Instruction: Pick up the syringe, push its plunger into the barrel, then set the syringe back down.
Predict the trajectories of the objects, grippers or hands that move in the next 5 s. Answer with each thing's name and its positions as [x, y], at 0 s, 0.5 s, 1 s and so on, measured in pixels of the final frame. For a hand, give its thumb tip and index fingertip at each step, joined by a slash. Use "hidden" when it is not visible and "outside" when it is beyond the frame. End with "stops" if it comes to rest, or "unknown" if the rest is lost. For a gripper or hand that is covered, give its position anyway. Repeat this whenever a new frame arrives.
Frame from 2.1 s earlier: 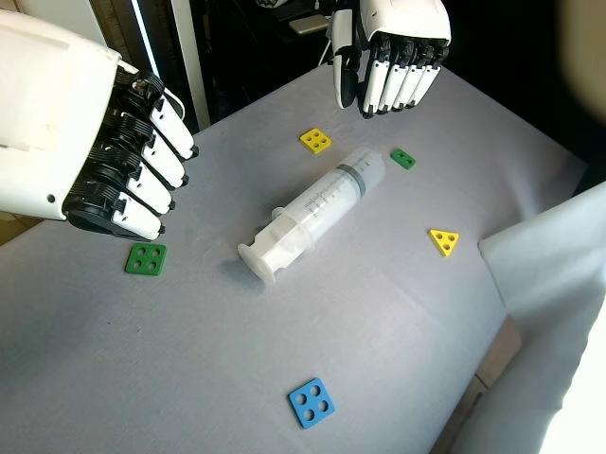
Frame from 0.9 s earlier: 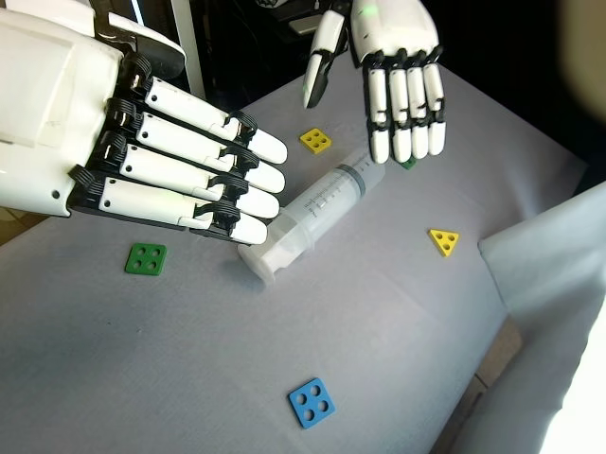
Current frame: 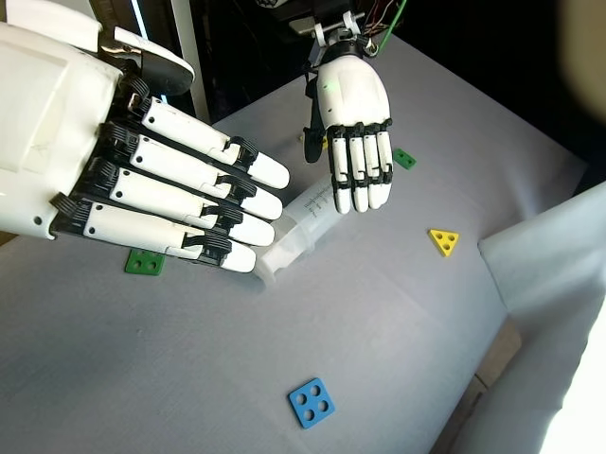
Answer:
large clear plastic syringe: [315, 212] [315, 212] [315, 212] [315, 211] [311, 205] [312, 199] [318, 189] [324, 182] [327, 178] stops
left robot hand: [193, 78]/[289, 179] [192, 83]/[286, 182] [192, 84]/[284, 183] [193, 87]/[281, 194] [180, 112]/[259, 247] [158, 144]/[225, 307] [177, 178]/[226, 302] [200, 175]/[243, 290] [216, 159]/[254, 269] [222, 135]/[255, 242] [222, 147]/[247, 247]
right robot hand: [311, 162]/[343, 213] [307, 176]/[339, 232] [305, 188]/[341, 246] [303, 193]/[339, 249] [301, 192]/[332, 239] [302, 185]/[329, 229] [307, 170]/[335, 224] [315, 159]/[343, 218] [318, 153]/[346, 215] stops

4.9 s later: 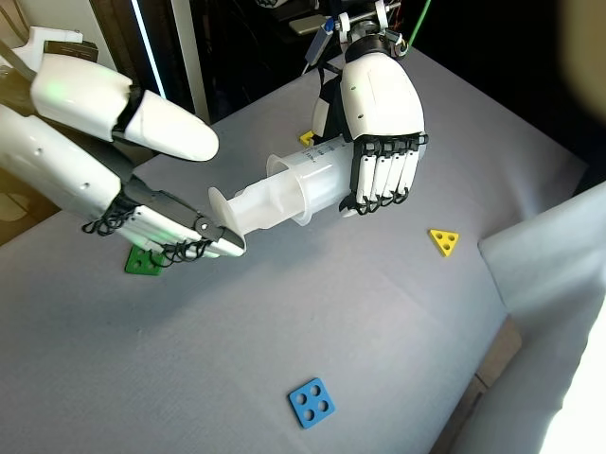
large clear plastic syringe: [325, 178] [341, 176] [357, 173] [374, 169] [371, 168] [354, 169] [338, 171] [322, 176] [312, 182] [305, 190] [298, 197]
left robot hand: [218, 148]/[244, 247] [261, 142]/[275, 252] [303, 132]/[308, 244] [343, 118]/[343, 229] [329, 114]/[335, 230] [278, 117]/[298, 242] [233, 118]/[270, 244] [209, 112]/[278, 209] [199, 106]/[284, 189] [200, 99]/[288, 179] [201, 93]/[292, 169]
right robot hand: [317, 152]/[345, 215] [329, 154]/[362, 214] [338, 154]/[374, 212] [345, 153]/[384, 210] [341, 152]/[377, 210] [329, 152]/[359, 212] [316, 153]/[341, 214] [303, 160]/[319, 216] [294, 164]/[309, 221] [289, 166]/[309, 228] [283, 168]/[309, 236]

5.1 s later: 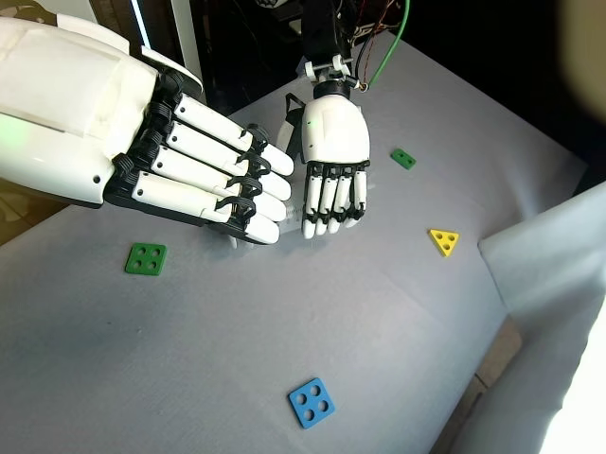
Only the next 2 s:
left robot hand: [202, 92]/[293, 167] [202, 91]/[293, 167] [203, 100]/[260, 176] [204, 109]/[230, 163] [204, 112]/[224, 158]
right robot hand: [282, 168]/[309, 237] [285, 163]/[337, 241] [321, 125]/[355, 186] [323, 61]/[342, 92] [326, 44]/[341, 67]

